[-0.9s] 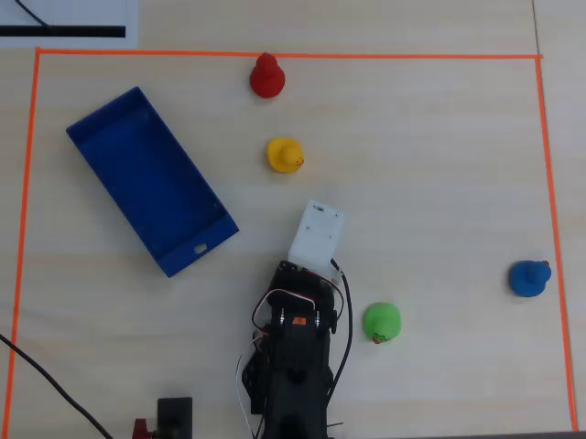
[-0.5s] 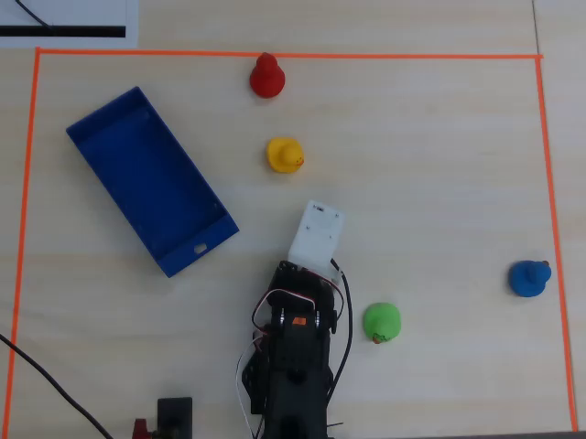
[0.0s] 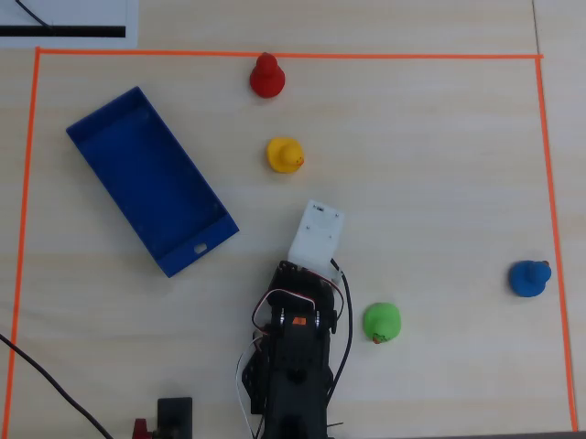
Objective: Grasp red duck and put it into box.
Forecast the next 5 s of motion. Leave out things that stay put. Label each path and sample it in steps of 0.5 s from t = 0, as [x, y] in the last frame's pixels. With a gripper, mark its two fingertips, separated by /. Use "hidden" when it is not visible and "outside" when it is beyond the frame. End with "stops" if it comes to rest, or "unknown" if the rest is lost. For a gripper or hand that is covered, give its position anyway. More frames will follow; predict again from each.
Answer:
red rubber duck: [267, 77] [267, 77] [267, 77] [267, 77] [267, 77] [267, 77] hidden [267, 77] [258, 79] [214, 89] [170, 98]
gripper: [299, 273]/[294, 271] [299, 273]/[298, 273] [299, 273]/[298, 273] [299, 273]/[298, 273] [313, 215]/[288, 205] [273, 103]/[225, 87] [269, 104]/[228, 92] [288, 66]/[247, 50] [284, 70]/[244, 54] [279, 76]/[266, 71] [261, 73]/[256, 68]

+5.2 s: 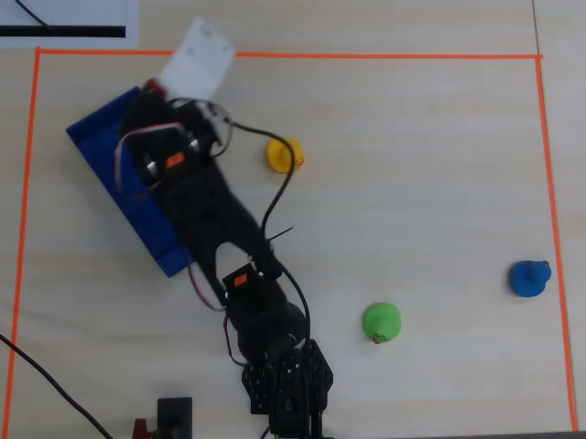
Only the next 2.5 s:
red rubber duck: [152, 102] [131, 120] [127, 157] [126, 167] stops
gripper: [170, 107]/[163, 102] [121, 141]/[115, 137] [151, 155]/[116, 139] [276, 149]/[276, 149] [300, 252]/[300, 252] [299, 273]/[299, 273]

